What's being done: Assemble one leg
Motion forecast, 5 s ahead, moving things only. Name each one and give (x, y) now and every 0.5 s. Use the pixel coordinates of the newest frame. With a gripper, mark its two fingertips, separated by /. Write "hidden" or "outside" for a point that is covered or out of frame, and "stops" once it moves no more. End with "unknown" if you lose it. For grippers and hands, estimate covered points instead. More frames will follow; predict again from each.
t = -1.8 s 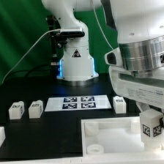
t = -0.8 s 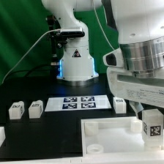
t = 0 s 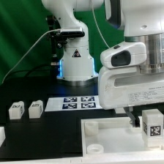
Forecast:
gripper: (140, 125)/outside (146, 124)/(163, 124) (144, 124)/(156, 129) (153, 122)/(154, 129) (149, 120)/(160, 132) (142, 123)/outside (138, 127)/outside (148, 126)/(163, 127) (152, 126)/(160, 130) (158, 125)/(161, 132) (150, 125)/outside

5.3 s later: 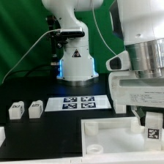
gripper: (148, 125)/outside (132, 129)/outside (140, 128)/(163, 128) (143, 127)/(157, 129) (146, 126)/(153, 131) (146, 123)/(154, 134) (147, 125)/outside (139, 128)/outside (145, 128)/outside (147, 127)/(162, 129) (152, 126)/(159, 131)

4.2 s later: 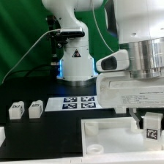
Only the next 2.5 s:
gripper: (147, 128)/(163, 128) (148, 127)/(161, 130) (154, 127)/(157, 132) (154, 127)/(153, 132) (155, 124)/(153, 136) (149, 119)/(159, 127)

